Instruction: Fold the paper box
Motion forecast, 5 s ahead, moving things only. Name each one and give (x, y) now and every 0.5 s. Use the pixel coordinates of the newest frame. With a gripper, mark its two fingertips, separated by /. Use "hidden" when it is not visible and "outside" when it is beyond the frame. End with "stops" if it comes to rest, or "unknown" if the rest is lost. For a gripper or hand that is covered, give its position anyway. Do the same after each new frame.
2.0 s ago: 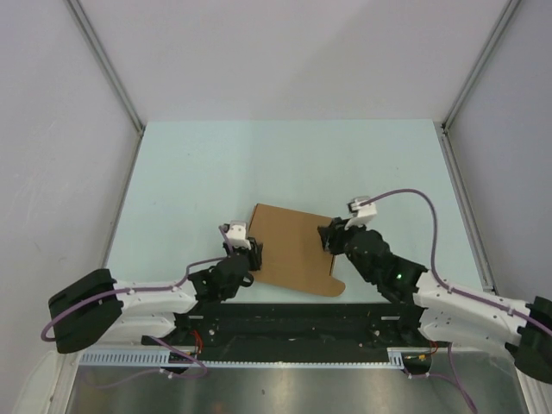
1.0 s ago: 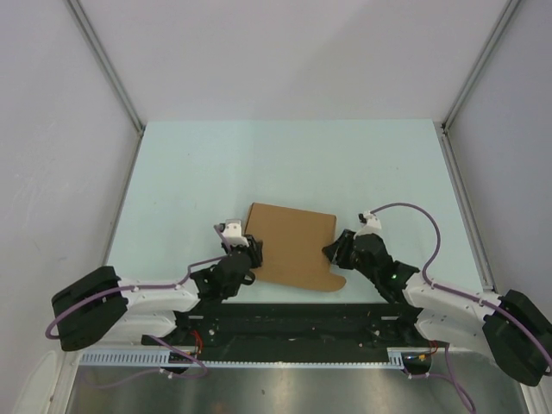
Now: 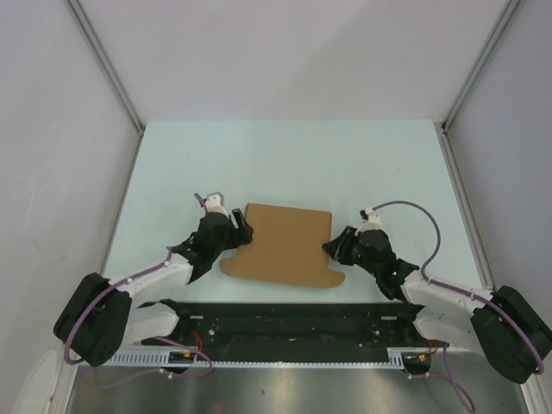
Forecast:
brown cardboard box: (285, 245) (286, 242) (292, 223) (293, 219) stops
robot's left gripper: (230, 233)/(250, 228) (245, 229)/(248, 229) (251, 212)/(253, 211) (249, 214)/(262, 208) (249, 226)/(259, 221) (250, 225)/(258, 221) (245, 228)/(256, 223) (233, 221)/(246, 214) (226, 228)/(238, 222) (224, 237)/(237, 228) (227, 199)/(239, 189)
robot's right gripper: (325, 245)/(330, 246) (327, 242)/(331, 243) (331, 217)/(335, 218) (331, 216)/(344, 220) (332, 226)/(341, 228) (334, 226)/(337, 226) (336, 228)/(350, 231) (314, 233)/(330, 227) (305, 241)/(325, 230) (350, 210)/(368, 214) (347, 201)/(357, 206)

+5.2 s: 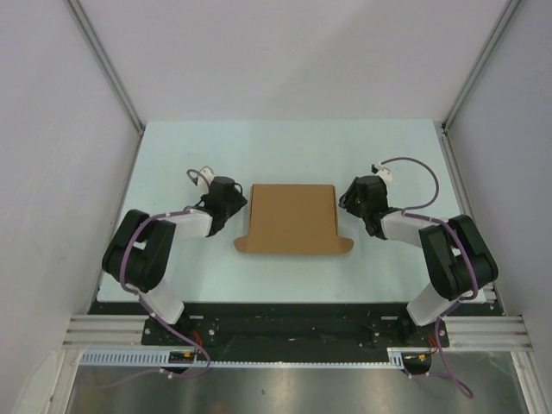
robot's left gripper: (230, 206)/(241, 197) (236, 202)/(247, 194) (236, 197)/(247, 189) (232, 197)/(244, 189) (230, 189)/(242, 181) (224, 207)/(237, 200) (213, 228)/(229, 224) (204, 229)/(220, 224) (199, 228)/(215, 222) (196, 228)/(212, 221) (201, 230)/(217, 222)
robot's right gripper: (342, 198)/(352, 203) (336, 193)/(345, 198) (334, 190)/(343, 193) (334, 192)/(348, 197) (320, 193)/(336, 193) (326, 231)/(340, 229) (327, 258)/(342, 252) (325, 265)/(338, 260) (318, 261)/(330, 260) (312, 277)/(328, 273) (333, 233)/(352, 236)

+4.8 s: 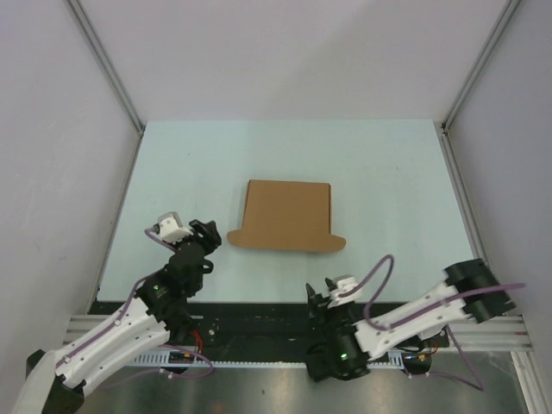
brown cardboard box: (287, 216) (287, 216) (287, 216) (287, 216) (287, 216) (289, 215) (294, 213) (299, 211) stops
robot's left gripper: (196, 229)/(211, 222) (199, 215)/(223, 203) (202, 235)/(219, 223) (205, 251)/(219, 237) (207, 250)/(216, 236) (227, 239)/(233, 229) (243, 220)/(250, 212) (251, 203)/(256, 197) (249, 198)/(256, 191) (209, 197)/(216, 186) (233, 227)/(234, 226)
robot's right gripper: (308, 282)/(325, 277) (324, 176)/(355, 179) (281, 224)/(308, 204) (280, 255)/(292, 234) (332, 193)/(354, 190) (332, 213)/(350, 218) (326, 220)/(338, 226) (327, 222)/(336, 228) (324, 226)/(339, 233) (335, 211)/(353, 217) (314, 187)/(322, 188)

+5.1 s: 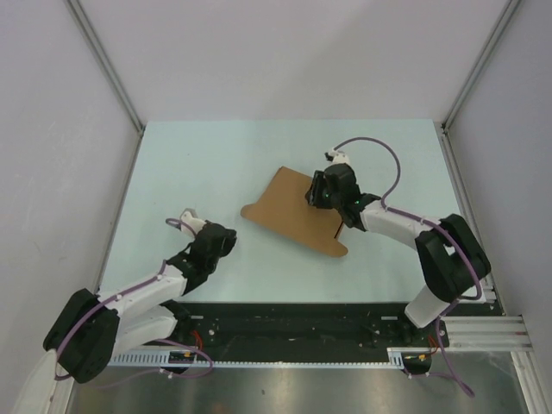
brown cardboard box: (303, 211) (303, 214) (303, 214) (297, 221) (290, 231) stops
robot's left gripper: (232, 231)/(233, 231) (234, 239)/(234, 239) (245, 239)/(246, 239) (260, 232)/(261, 231) (252, 235)/(252, 234) (229, 244)/(231, 242) (223, 253)/(223, 253) (237, 245)/(240, 233) (231, 235)/(231, 229) (217, 242)/(220, 232) (232, 224)/(235, 214)
robot's right gripper: (307, 195)/(315, 196) (305, 195)/(319, 196) (333, 173)/(349, 179) (323, 194)/(337, 199) (325, 212)/(340, 216) (310, 206)/(324, 207) (296, 220)/(307, 219) (298, 218)/(309, 217) stops

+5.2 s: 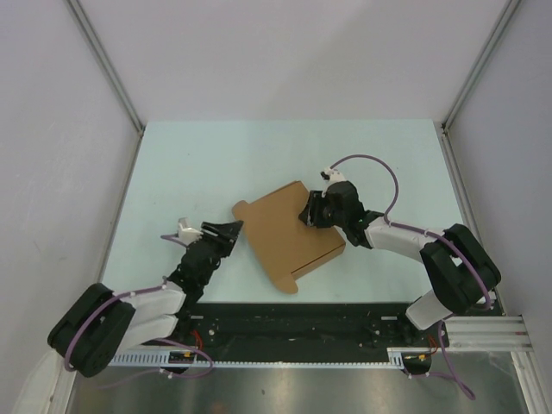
robot's left gripper: (237, 228)/(240, 220) (242, 238)/(247, 230) (245, 238)/(249, 230) (250, 236)/(252, 231) (252, 239)/(254, 234) (252, 235)/(254, 231) (254, 213)/(255, 209) (221, 215)/(224, 209) (245, 199)/(250, 196) (256, 204)/(260, 202) (256, 205)/(260, 203)
robot's right gripper: (301, 216)/(310, 216) (303, 214)/(321, 214) (323, 211)/(340, 213) (327, 215)/(334, 216) (326, 215)/(332, 216) (324, 215)/(330, 216) (323, 214)/(327, 215) (322, 214)/(327, 215) (318, 222)/(334, 225) (319, 228)/(334, 228) (305, 278)/(305, 278)

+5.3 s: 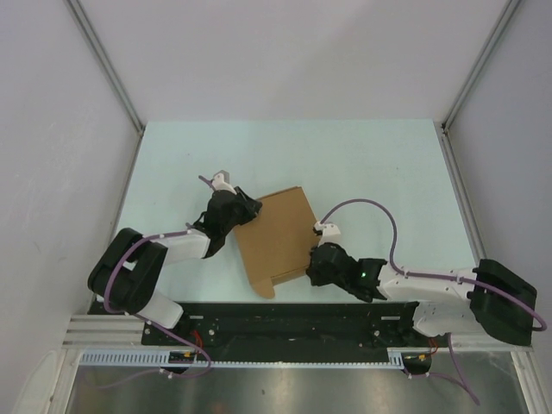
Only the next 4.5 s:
brown cardboard box: (279, 239) (287, 215) (283, 195) (280, 194) (280, 194) (280, 194) (283, 194) (290, 195) (297, 195) (304, 196)
robot's left gripper: (256, 205)/(259, 203) (258, 203)/(261, 201) (267, 192)/(271, 190) (235, 165)/(249, 157) (231, 197)/(249, 189) (236, 203)/(249, 196) (239, 205)/(249, 199) (247, 201)/(256, 196) (254, 212)/(261, 207) (259, 204)/(266, 199)
robot's right gripper: (308, 271)/(308, 271) (329, 233)/(329, 233) (327, 186)/(327, 186) (324, 175)/(336, 180) (313, 203)/(329, 208) (310, 208)/(321, 211) (313, 209)/(321, 212) (322, 215)/(330, 218) (329, 213)/(338, 216) (331, 207)/(345, 211)

